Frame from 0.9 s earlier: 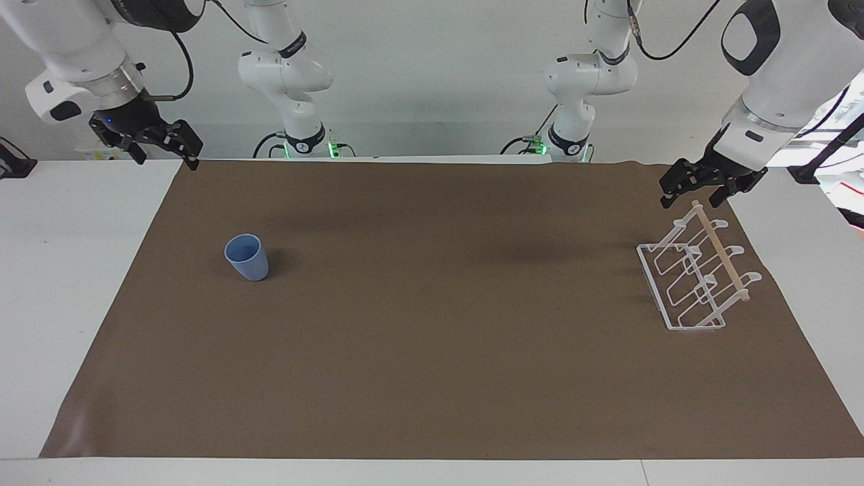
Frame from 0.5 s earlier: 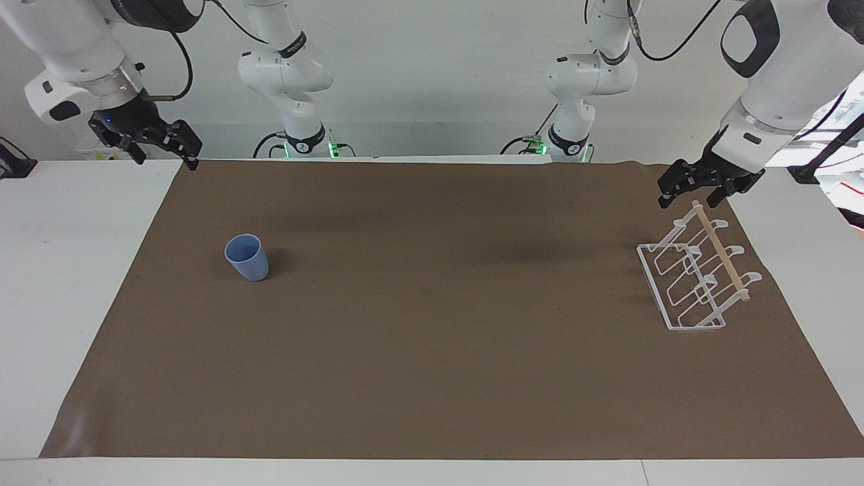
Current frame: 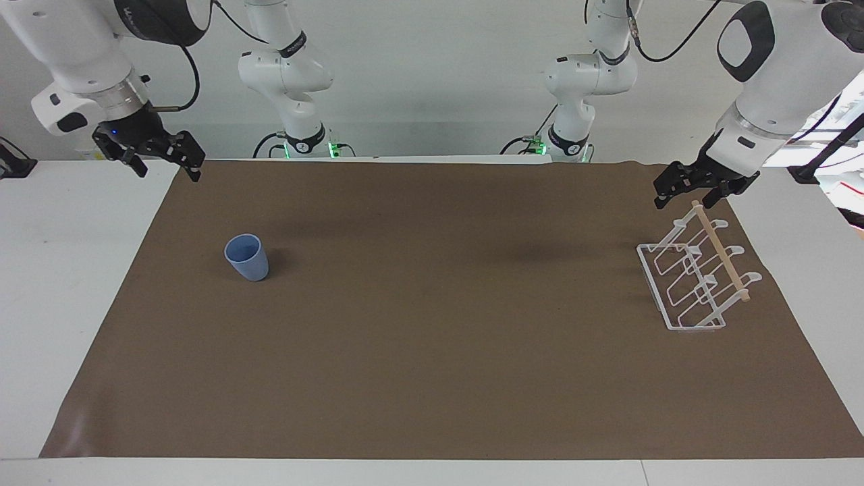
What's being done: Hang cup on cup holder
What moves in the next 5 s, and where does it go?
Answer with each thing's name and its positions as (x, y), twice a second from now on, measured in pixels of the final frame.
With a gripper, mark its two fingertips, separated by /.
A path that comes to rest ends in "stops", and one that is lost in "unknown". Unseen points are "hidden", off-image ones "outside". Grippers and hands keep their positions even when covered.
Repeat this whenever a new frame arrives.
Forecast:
blue plastic cup: (247, 257) (247, 257) (247, 257) (247, 257) (247, 253) (298, 233) (392, 204) (464, 187) (488, 178) stops
robot's left gripper: (662, 203)/(707, 202) (661, 203)/(707, 202) (662, 203)/(707, 202) (661, 203)/(705, 202) (664, 204)/(708, 201) (655, 206)/(692, 194) (610, 217)/(625, 191) (562, 210)/(557, 175) (542, 201)/(537, 166) (518, 200)/(517, 167) (508, 200)/(508, 174)
robot's right gripper: (146, 173)/(196, 177) (170, 237)/(214, 234) (199, 251)/(237, 245) (214, 257)/(240, 252) (231, 256)/(233, 255) (281, 237)/(282, 236) (380, 211)/(381, 210) (463, 191)/(464, 190) (475, 183)/(476, 182) stops

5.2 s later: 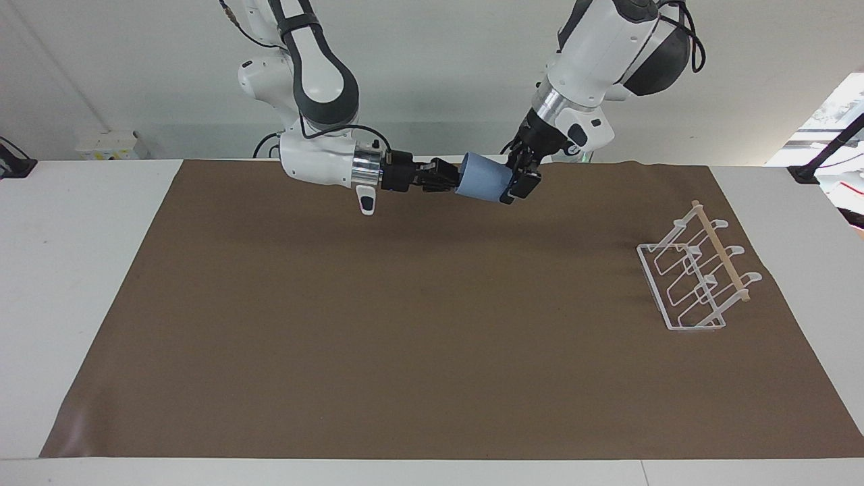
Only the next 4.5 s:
blue plastic cup: (487, 178) (498, 184) (553, 201) (647, 218) (722, 229) (730, 256) (723, 275) (707, 288) (699, 293) (697, 295)
robot's left gripper: (506, 199)/(507, 175) (507, 200)/(508, 177) (578, 218)/(576, 194) (681, 227)/(680, 199) (760, 241)/(758, 209) (754, 268)/(753, 236) (744, 289)/(743, 257) (741, 300)/(740, 265) (749, 304)/(748, 261) (759, 254)/(776, 212)
robot's right gripper: (476, 183)/(476, 182) (469, 192)/(474, 186) (397, 212)/(416, 193) (295, 231)/(328, 220) (198, 204)/(243, 201) (155, 151)/(208, 152) (159, 162)/(212, 163) stops

